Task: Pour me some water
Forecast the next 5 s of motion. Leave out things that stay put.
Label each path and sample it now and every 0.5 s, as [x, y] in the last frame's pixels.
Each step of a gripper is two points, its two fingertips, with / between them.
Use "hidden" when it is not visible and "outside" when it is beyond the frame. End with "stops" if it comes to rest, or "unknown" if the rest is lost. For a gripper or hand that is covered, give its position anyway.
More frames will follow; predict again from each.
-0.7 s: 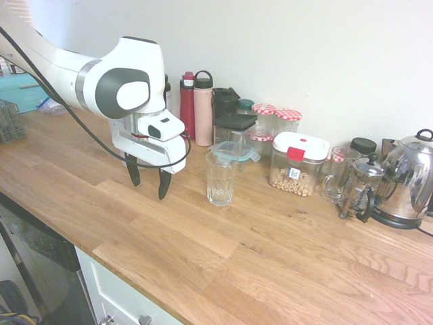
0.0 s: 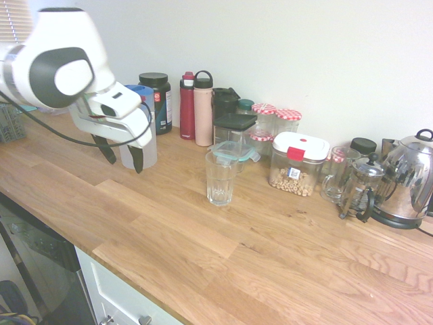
translucent pitcher with blue lid: [135, 127] [135, 127] [135, 127] [135, 127] [136, 127] [134, 127] [130, 130] [124, 149] [159, 186] [213, 196] [252, 187]
gripper: [144, 170]/[120, 162] [116, 130]/[91, 125] [128, 116]/[105, 112] [129, 116]/[110, 112] [125, 116]/[114, 114] [118, 116]/[116, 115] [110, 115]/[109, 114] [112, 125]/[109, 124] [146, 169]/[142, 168] [227, 174]/[223, 174] [257, 147]/[254, 148]

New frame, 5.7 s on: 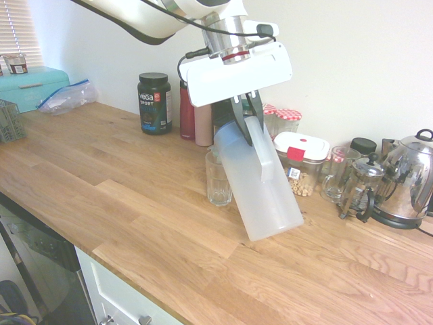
translucent pitcher with blue lid: [258, 179] [259, 179] [258, 178] [255, 166] [229, 184] [194, 184] [153, 131] [119, 98] [109, 122] [118, 133] [120, 133]
gripper: [256, 135]/[253, 136] [253, 132]/[250, 133] [251, 131]/[248, 132] [257, 123]/[253, 124] [229, 153]/[225, 153] [184, 162]/[180, 161] [133, 116]/[131, 116] [77, 83]/[76, 83] [88, 118]/[86, 117] [98, 127]/[97, 127] [100, 129]/[97, 128]

